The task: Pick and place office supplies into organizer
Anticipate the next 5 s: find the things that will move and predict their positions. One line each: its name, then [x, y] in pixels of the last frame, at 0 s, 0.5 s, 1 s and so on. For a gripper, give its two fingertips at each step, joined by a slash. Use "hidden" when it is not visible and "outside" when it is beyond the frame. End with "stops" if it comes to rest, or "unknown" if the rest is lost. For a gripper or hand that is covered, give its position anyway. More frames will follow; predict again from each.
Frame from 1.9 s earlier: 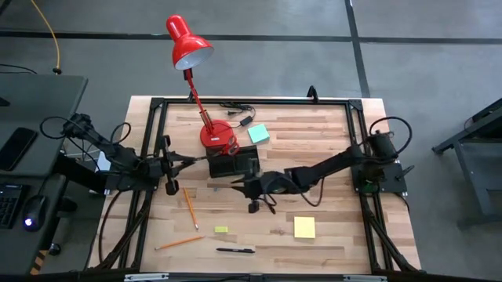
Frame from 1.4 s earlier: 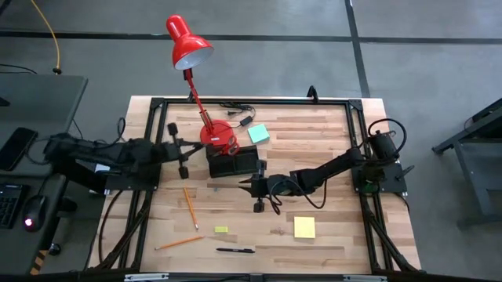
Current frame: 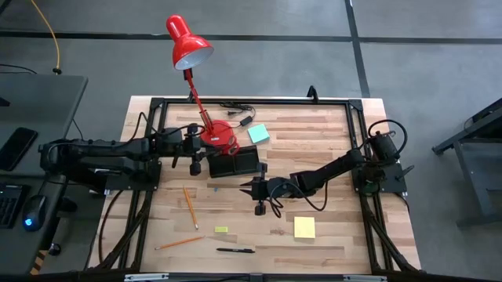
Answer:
robot's left gripper: [216, 147]/[216, 151] [215, 144]/[216, 149] [204, 159]/[202, 165] [204, 172]/[202, 178] [199, 176]/[198, 182] [194, 173]/[193, 179] stops
robot's right gripper: [239, 189]/[240, 186] [240, 189]/[240, 186] [243, 194]/[243, 191] [248, 220]/[248, 215] [242, 243]/[242, 235] [238, 252]/[239, 243] [243, 254]/[244, 246] [245, 257]/[246, 249] [246, 254]/[247, 248] [250, 256]/[250, 254] [246, 248]/[246, 248]

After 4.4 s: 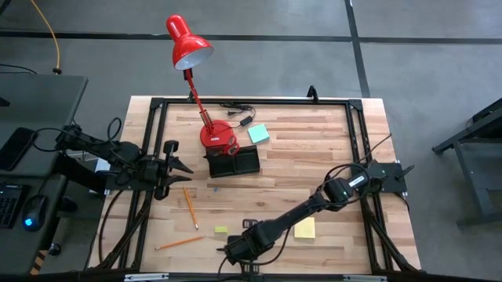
black pen: [236, 251] [234, 259] [236, 234] [239, 215] [246, 203] [248, 195] [244, 190] [241, 192] stops
robot's left gripper: [194, 174]/[193, 179] [194, 174]/[193, 179] [199, 171]/[198, 176] [200, 171]/[199, 177] [205, 168]/[205, 174] [211, 183]/[210, 188] [217, 190]/[214, 198] [222, 191]/[219, 202] [222, 192]/[219, 202] [224, 188]/[221, 197] [226, 184]/[223, 193]
robot's right gripper: [249, 255]/[249, 250] [247, 253]/[247, 253] [245, 228]/[245, 228] [247, 219]/[247, 219] [260, 198]/[260, 198] [258, 191]/[258, 191] [254, 183]/[254, 183] [248, 186]/[248, 186] [256, 200]/[256, 200] [244, 217]/[243, 207] [254, 230]/[253, 221]

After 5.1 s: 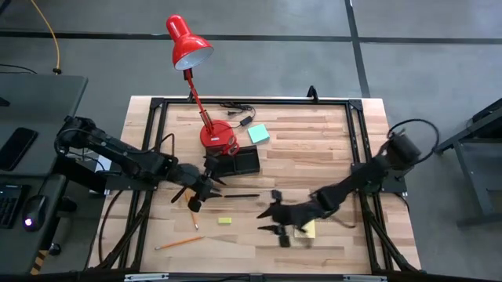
black pen: [242, 196] [242, 193] [242, 193] [242, 193] [243, 193] [245, 193] [240, 204] [236, 215] [233, 220] [230, 224] [230, 224]
robot's left gripper: [227, 185]/[223, 194] [237, 185]/[232, 193] [241, 186]/[238, 194] [240, 188]/[237, 197] [240, 194]/[240, 195] [242, 196]/[242, 196] [243, 199]/[243, 199] [230, 200]/[230, 200] [227, 209]/[222, 213] [234, 221]/[227, 226] [236, 224]/[230, 228]
robot's right gripper: [259, 227]/[258, 218] [270, 222]/[269, 213] [273, 227]/[272, 218] [273, 227]/[272, 218] [273, 227]/[271, 217] [272, 224]/[271, 214] [272, 222]/[271, 213] stops

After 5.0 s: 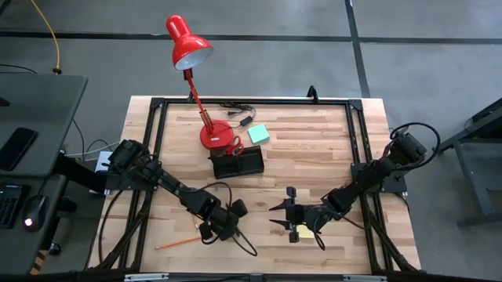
black pen: [230, 224] [231, 224] [236, 217] [241, 210] [246, 204] stops
robot's left gripper: [236, 224]/[230, 228] [238, 226]/[233, 230] [239, 221]/[239, 221] [245, 215]/[245, 215] [246, 205]/[246, 205] [232, 199]/[232, 199] [239, 196]/[232, 201] [245, 197]/[239, 201] [244, 194]/[238, 197] [242, 194]/[237, 198] [241, 200]/[240, 200]
robot's right gripper: [269, 220]/[268, 211] [268, 217]/[268, 208] [268, 217]/[268, 208] [267, 213]/[268, 204] [270, 203]/[272, 195] [268, 197]/[271, 190] [266, 199]/[269, 191] stops

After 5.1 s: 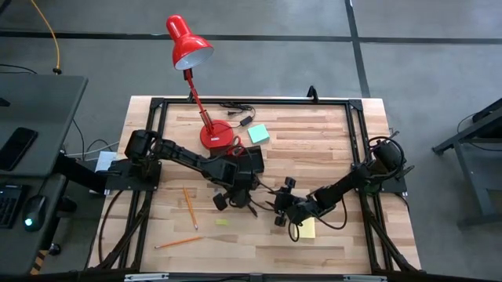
black pen: [247, 204] [247, 204] [245, 203] [245, 203] [238, 205] [230, 210] hidden hidden hidden hidden hidden
robot's left gripper: [241, 200]/[241, 200] [241, 200]/[241, 200] [241, 198]/[241, 198] [241, 197]/[241, 197] [242, 196]/[242, 196] [227, 197]/[227, 197] [222, 202]/[222, 202] [228, 206]/[219, 208] [235, 211]/[225, 213] [234, 210]/[228, 211] [234, 208]/[230, 209]
robot's right gripper: [265, 201]/[267, 193] [265, 199]/[268, 192] [266, 198]/[268, 190] [268, 198]/[270, 190] [256, 211]/[258, 197] [264, 201]/[268, 188] stops

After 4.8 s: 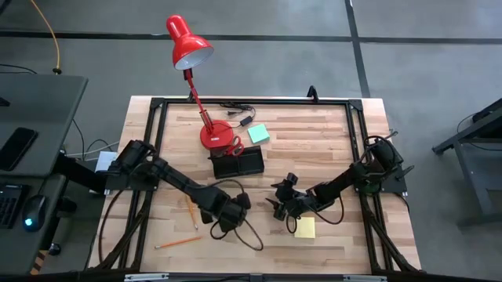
robot's left gripper: [235, 208]/[230, 210] [233, 209]/[233, 209] [236, 204]/[236, 204] [239, 196]/[239, 196] [239, 194]/[239, 194] [238, 197]/[238, 197] [239, 195]/[239, 195] [239, 195]/[239, 195] [241, 195]/[241, 195] [242, 195]/[242, 195] [241, 200]/[241, 200]
robot's right gripper: [265, 198]/[270, 186] [266, 197]/[270, 185] [266, 196]/[270, 184] [265, 201]/[269, 189] [258, 214]/[259, 200] [255, 216]/[251, 203] [249, 211]/[248, 200] [246, 211]/[244, 199] [244, 208]/[244, 196] [239, 214]/[238, 205] [240, 211]/[240, 209]

